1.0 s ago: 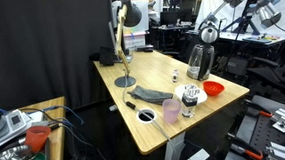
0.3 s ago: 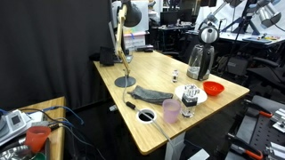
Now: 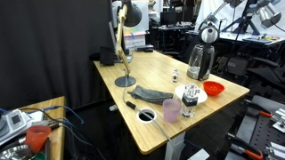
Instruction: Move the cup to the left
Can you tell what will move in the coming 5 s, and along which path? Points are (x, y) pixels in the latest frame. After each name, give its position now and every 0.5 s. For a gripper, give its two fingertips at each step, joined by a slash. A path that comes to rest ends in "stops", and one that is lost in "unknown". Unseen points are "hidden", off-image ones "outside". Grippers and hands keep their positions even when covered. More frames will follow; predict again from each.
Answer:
translucent purple plastic cup: (171, 111) (171, 111) (171, 111) (171, 111) (171, 111) (171, 111) (171, 111) (171, 111) (170, 110) (169, 108) (163, 101)
gripper: (188, 19)/(180, 21) (187, 20)/(178, 21) (177, 50)/(169, 55) (175, 68)/(169, 77) (174, 72)/(168, 81) (169, 85)/(166, 96) (167, 89)/(166, 100) (169, 94)/(168, 104) (171, 98)/(171, 107) (170, 101)/(170, 103) (165, 95)/(165, 96)

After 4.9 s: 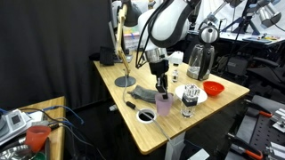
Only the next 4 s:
translucent purple plastic cup: (164, 104) (158, 79) (164, 77) (162, 78) (160, 78) (155, 77) (152, 77) (153, 80) (153, 80)
gripper: (166, 98)/(166, 98) (162, 73)/(161, 74) (170, 74)/(169, 74) (169, 77)/(168, 77) (169, 77)/(168, 77) (162, 72)/(161, 72) (158, 76)/(157, 76) (160, 76)/(155, 76) (165, 71)/(153, 71)

